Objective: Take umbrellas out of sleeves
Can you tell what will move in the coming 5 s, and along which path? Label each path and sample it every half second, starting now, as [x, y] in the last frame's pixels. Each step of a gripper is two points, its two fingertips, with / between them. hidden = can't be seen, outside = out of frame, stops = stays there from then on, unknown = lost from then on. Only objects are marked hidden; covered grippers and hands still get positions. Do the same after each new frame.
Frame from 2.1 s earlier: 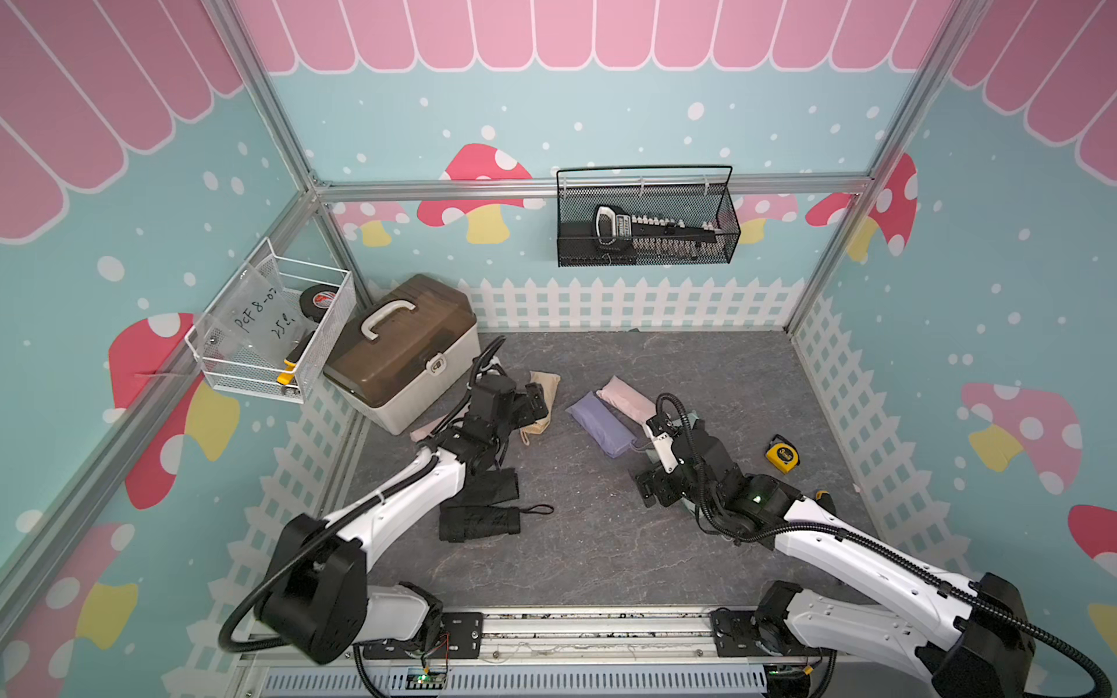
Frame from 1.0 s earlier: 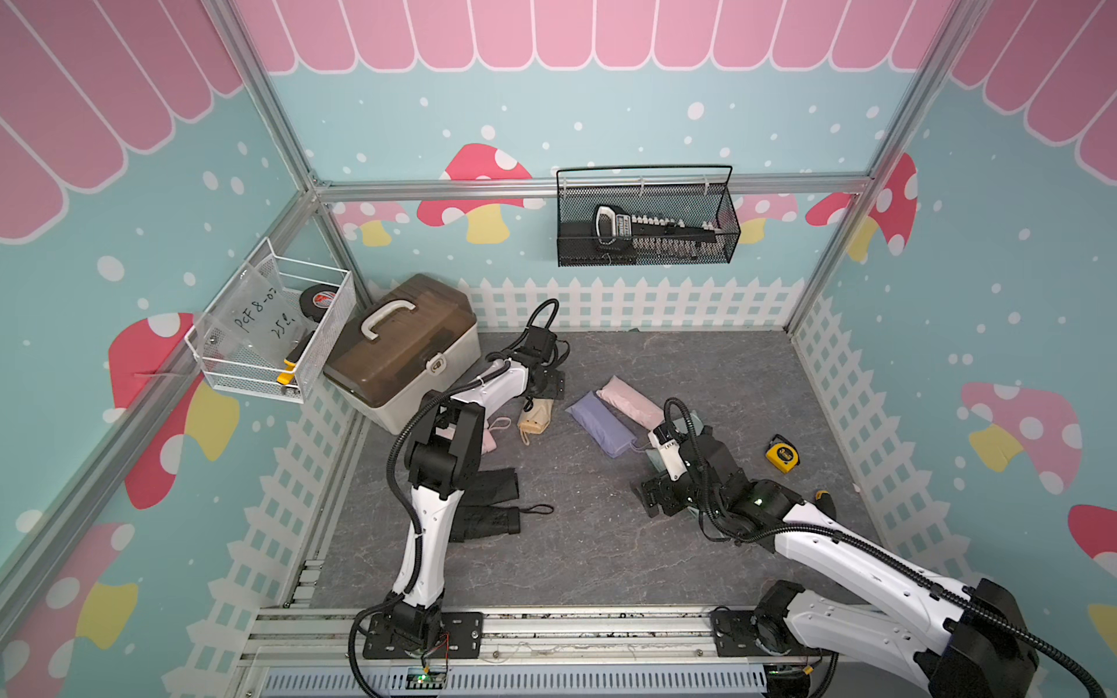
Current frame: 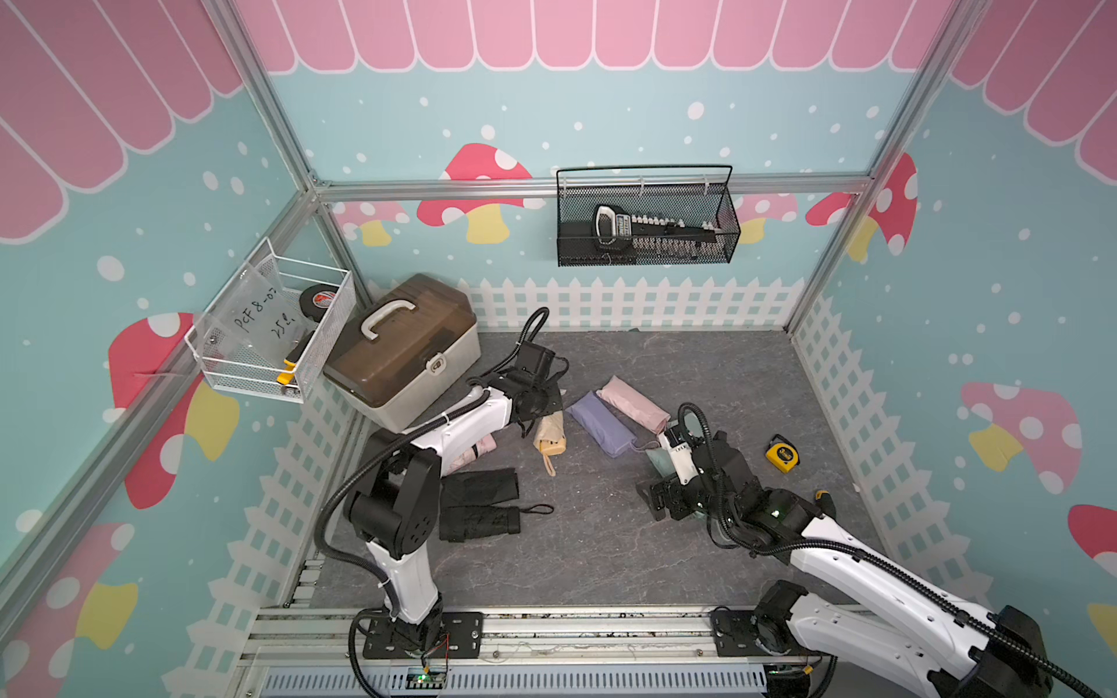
beige umbrella sleeve: [548, 426] [590, 474] [597, 488] [593, 483] stops
beige folded umbrella: [548, 429] [592, 477] [599, 491] stops
robot's left gripper: [548, 402]/[550, 402] [587, 455]/[589, 454] [587, 461]/[591, 460] [567, 447]/[607, 442] [536, 456]/[566, 446] [532, 456]/[561, 445] [533, 455]/[562, 444] [533, 455]/[562, 444] [533, 455]/[561, 444] [542, 459]/[571, 445] [562, 454]/[585, 441]
robot's right gripper: [638, 487]/[675, 469] [649, 500]/[686, 483] [651, 509]/[687, 493] [639, 518]/[671, 502] [607, 527]/[628, 512] [603, 526]/[621, 514] [609, 529]/[624, 520] [609, 528]/[622, 518] [609, 524]/[613, 522] stops

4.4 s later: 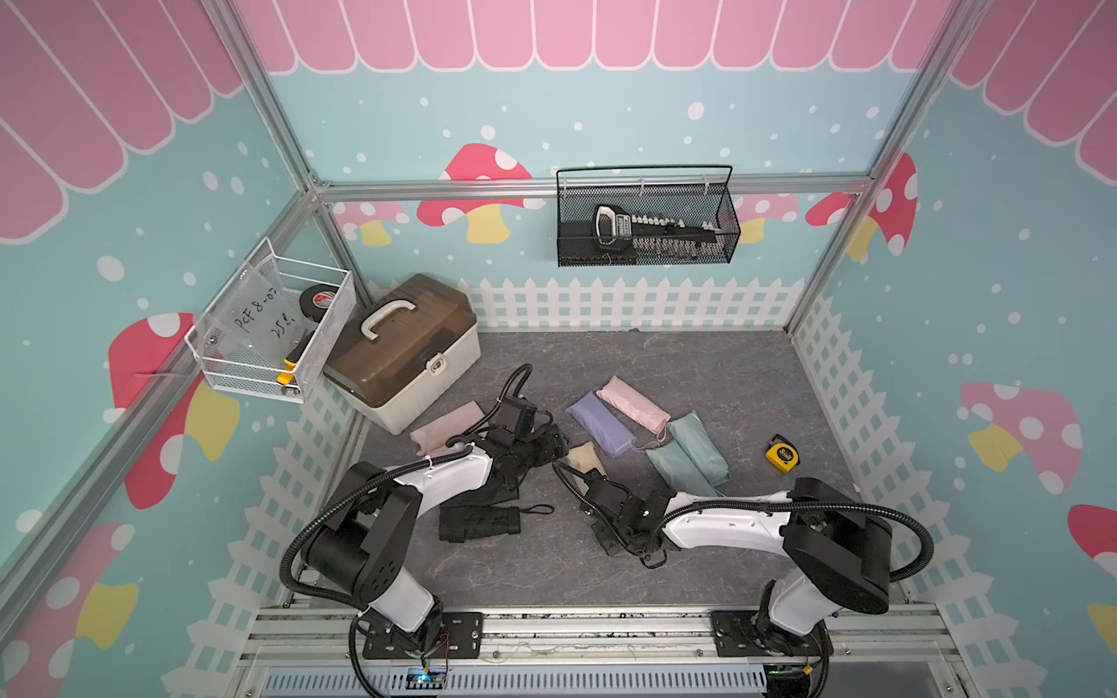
beige umbrella sleeve: [588, 478] [590, 478] [592, 478] [593, 478] [589, 480] [574, 457] [556, 429] [539, 409] stops
beige folded umbrella: [592, 485] [595, 488] [599, 491] [604, 497] [613, 513] [615, 518] [617, 519] [618, 520] [611, 517] [571, 487] [560, 475]
robot's left gripper: [539, 456]/[570, 443] [558, 456]/[583, 441] [579, 450]/[580, 450] [570, 453]/[571, 453] [560, 450]/[561, 450] [543, 427]/[544, 427] [523, 396]/[524, 396] [509, 378]/[528, 374] [511, 385]/[535, 377] [507, 407]/[531, 399] [509, 415]/[534, 407]
robot's right gripper: [609, 525]/[609, 524] [607, 527]/[608, 527] [608, 528]/[608, 528] [624, 548]/[624, 547] [641, 560]/[641, 560] [655, 568]/[656, 568] [638, 564]/[656, 549] [609, 528]/[639, 501] [605, 529]/[620, 514] [560, 491]/[572, 482] [550, 464]/[583, 444]

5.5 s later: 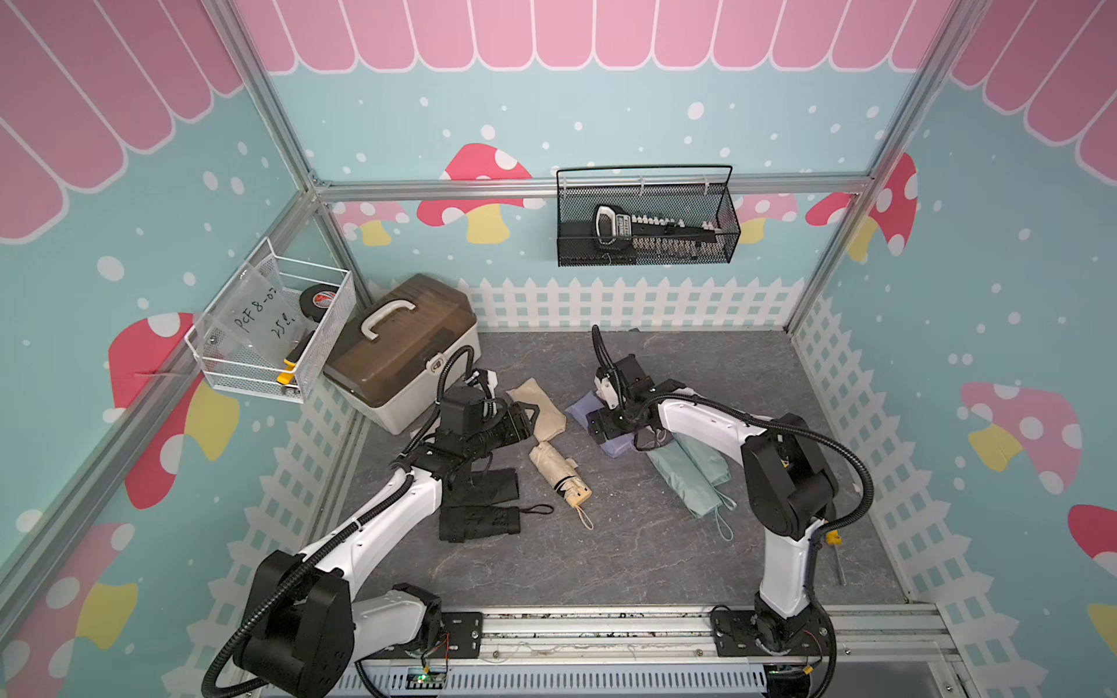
robot's left gripper: [513, 417]/[538, 410] [518, 420]/[542, 413] [526, 427]/[550, 420] [535, 430]/[560, 425] [534, 431]/[559, 426] [534, 431]/[559, 426] [534, 431]/[559, 426] [534, 431]/[559, 426] [539, 434]/[565, 430] [563, 419]/[589, 416] [567, 408]/[593, 406]
robot's right gripper: [590, 431]/[624, 418] [596, 443]/[622, 433] [610, 511]/[633, 500] [634, 520]/[656, 513] [608, 485]/[623, 484] [607, 485]/[621, 484] [605, 485]/[620, 485] [608, 482]/[623, 482] [613, 485]/[625, 485] [632, 526]/[646, 526] [629, 529]/[660, 525]

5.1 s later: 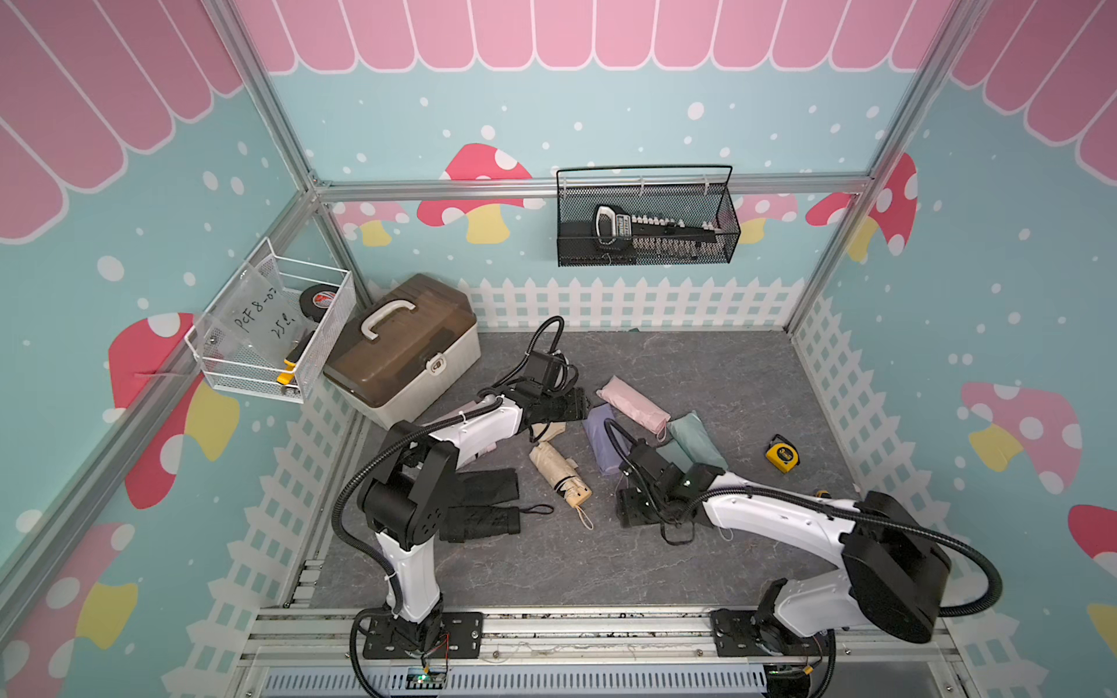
purple umbrella sleeve: [606, 438] [605, 439] [607, 443] [619, 458] [638, 485] [645, 495] [649, 494] [639, 485] [626, 475] [613, 464] [617, 460]
purple folded umbrella: [607, 443] [607, 444] [608, 448] [620, 463] [640, 490] [647, 500] [650, 499] [640, 491] [626, 481] [613, 471] [618, 467]
robot's left gripper: [566, 408]/[591, 405] [562, 406]/[587, 402] [558, 405]/[583, 401] [559, 405]/[583, 401] [599, 442]/[622, 435] [615, 466]/[636, 454] [618, 482]/[640, 472] [626, 478]/[640, 472] [624, 466]/[625, 465] [603, 442]/[604, 442] [614, 446]/[615, 446]
robot's right gripper: [618, 511]/[647, 507] [619, 476]/[642, 475] [629, 475]/[630, 475] [652, 509]/[653, 509] [673, 533]/[674, 533] [672, 532]/[672, 532] [672, 533]/[673, 533] [672, 533]/[672, 533] [670, 530]/[671, 530] [671, 535]/[675, 535] [633, 495]/[657, 488]

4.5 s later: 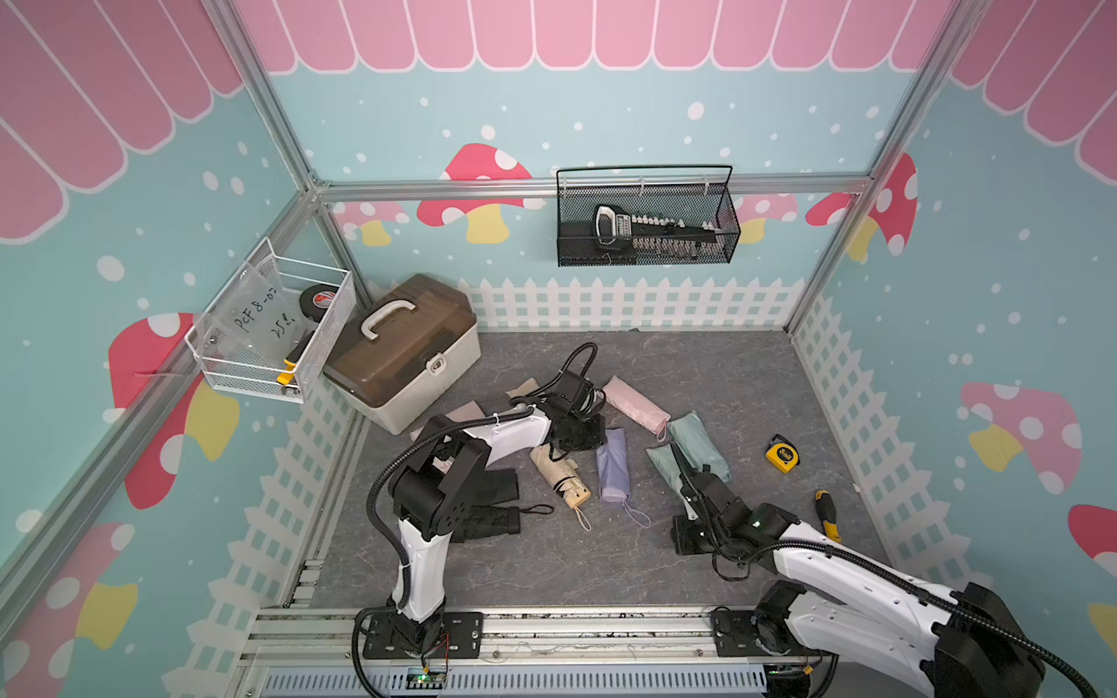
purple umbrella sleeve: [613, 464] [617, 460] [622, 456] [623, 443] [628, 445] [628, 461] [628, 461] [627, 461] [629, 472] [623, 480] [618, 480]
purple folded umbrella: [613, 471] [618, 467] [623, 463] [623, 450] [628, 454] [630, 471] [630, 471] [629, 470] [630, 481] [627, 491] [623, 491]
robot's left gripper: [603, 442]/[604, 442] [614, 446]/[615, 446] [620, 434]/[621, 434] [614, 421]/[615, 420] [613, 422]/[621, 418] [607, 417]/[617, 411] [616, 422]/[625, 417] [619, 417]/[620, 417] [616, 433]/[617, 433] [612, 447]/[613, 447] [603, 443]/[605, 443]
robot's right gripper: [671, 535]/[675, 535] [633, 494]/[657, 488] [624, 451]/[641, 448] [615, 459]/[629, 454] [617, 463]/[618, 462] [619, 483]/[620, 482] [618, 480]/[620, 479] [617, 479]/[619, 478] [620, 492]/[622, 491] [619, 498]/[639, 496] [635, 540]/[666, 526]

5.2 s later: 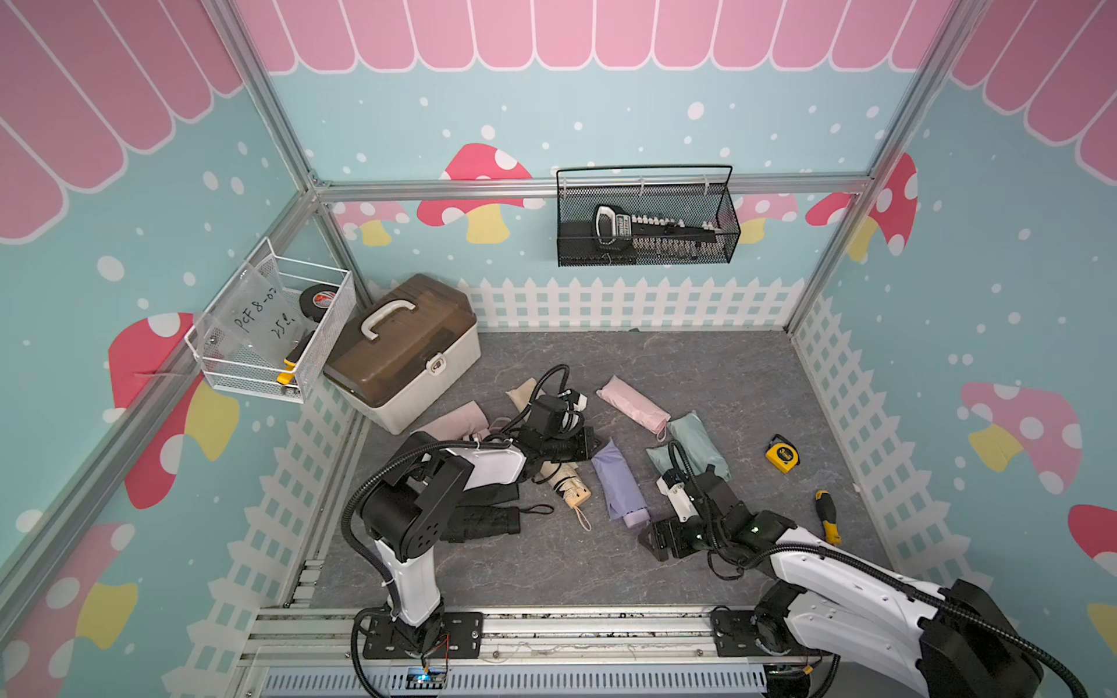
purple umbrella sleeve: [618, 480] [616, 480] [615, 480] [618, 483] [625, 489] [615, 460] [596, 411] [581, 389] [574, 389] stops
purple folded umbrella: [623, 490] [621, 490] [621, 490] [624, 494] [636, 508] [647, 521] [645, 518] [620, 478] [603, 455] stops
robot's left gripper: [604, 444]/[605, 444] [605, 446]/[606, 446] [605, 446]/[606, 446] [605, 447]/[607, 447] [606, 447]/[607, 447] [597, 424]/[598, 424] [583, 374]/[584, 374] [563, 350]/[564, 350] [548, 356]/[565, 350] [553, 343]/[570, 335] [624, 376]/[642, 373]
robot's right gripper: [640, 539]/[672, 527] [627, 522]/[652, 514] [620, 524]/[644, 517] [626, 524]/[645, 519] [641, 541]/[659, 536] [654, 558]/[672, 552] [657, 557]/[675, 551] [627, 496]/[646, 491] [605, 472]/[623, 467] [616, 448]/[641, 444] [670, 451]/[697, 453]

